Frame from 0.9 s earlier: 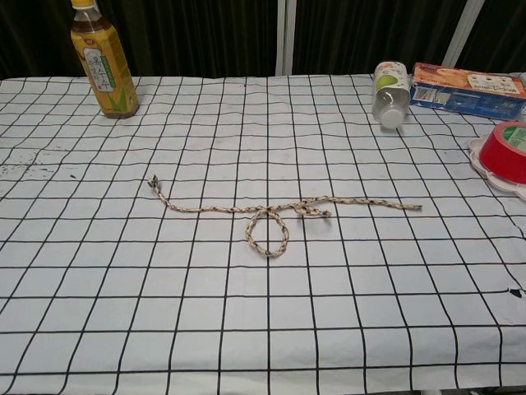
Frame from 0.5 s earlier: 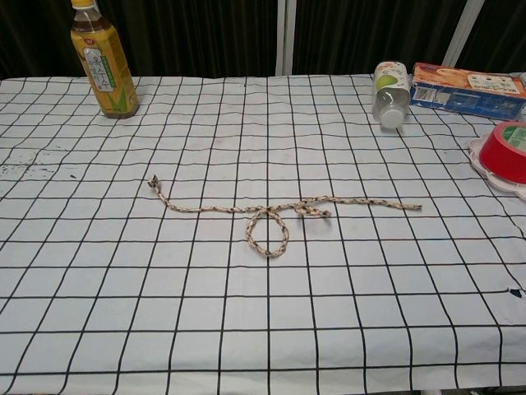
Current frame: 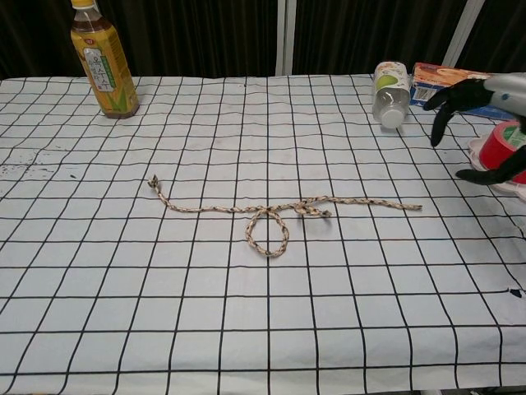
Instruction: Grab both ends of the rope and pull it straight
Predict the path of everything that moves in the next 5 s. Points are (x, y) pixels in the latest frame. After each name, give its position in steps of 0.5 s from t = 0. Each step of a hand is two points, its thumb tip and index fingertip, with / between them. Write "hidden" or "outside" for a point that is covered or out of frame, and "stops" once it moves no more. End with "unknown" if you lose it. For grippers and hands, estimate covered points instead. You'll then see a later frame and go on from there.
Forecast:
left robot hand: outside outside outside outside (0, 154)/(26, 117) (100, 180)/(128, 145) (161, 203)/(177, 180) (176, 211)/(182, 197) (177, 211)/(179, 205) (179, 211)/(180, 206) (176, 204)/(176, 198)
right robot hand: (458, 174)/(434, 145) (382, 204)/(373, 186) (369, 205)/(362, 197) (368, 199)/(364, 194) (371, 171)/(366, 167) (366, 162)/(361, 160) (366, 165)/(361, 161) (364, 167)/(359, 164) (364, 170)/(359, 166) (364, 171)/(359, 168) (371, 166)/(366, 163)

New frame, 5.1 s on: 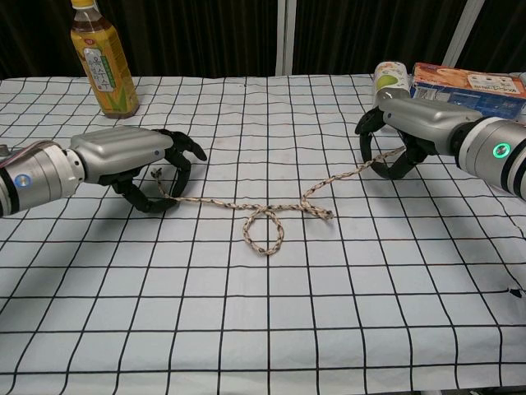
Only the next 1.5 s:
beige braided rope: (281, 204) (273, 184) (267, 186) (264, 198)
left robot hand: (175, 202)/(175, 196) (95, 174)/(95, 168) (35, 187)/(35, 181) (18, 199)/(17, 193)
right robot hand: (372, 165)/(367, 161) (435, 142)/(430, 138) (486, 164)/(481, 159) (493, 187)/(488, 182)

